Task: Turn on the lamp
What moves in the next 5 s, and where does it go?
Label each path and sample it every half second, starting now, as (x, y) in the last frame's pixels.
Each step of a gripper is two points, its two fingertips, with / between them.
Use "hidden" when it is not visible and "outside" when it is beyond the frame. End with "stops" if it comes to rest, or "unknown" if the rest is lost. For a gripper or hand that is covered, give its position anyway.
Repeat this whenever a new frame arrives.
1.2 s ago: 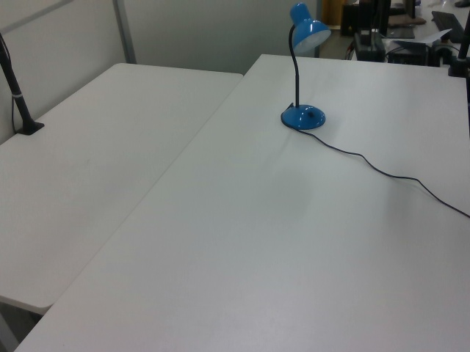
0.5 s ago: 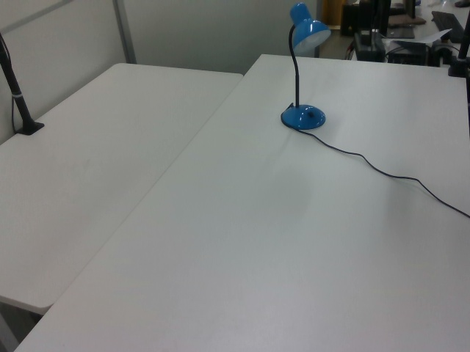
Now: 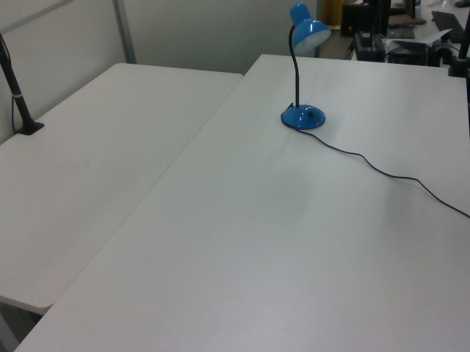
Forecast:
gripper: (375, 32)/(368, 45) (371, 44)/(371, 44) (353, 60)/(353, 61) (340, 99)/(340, 99) (322, 115)/(322, 115) (311, 110)/(311, 110) (309, 110)/(309, 110) (309, 110)/(309, 110) (308, 110)/(308, 110) (309, 111)/(309, 111) (305, 123)/(304, 123)

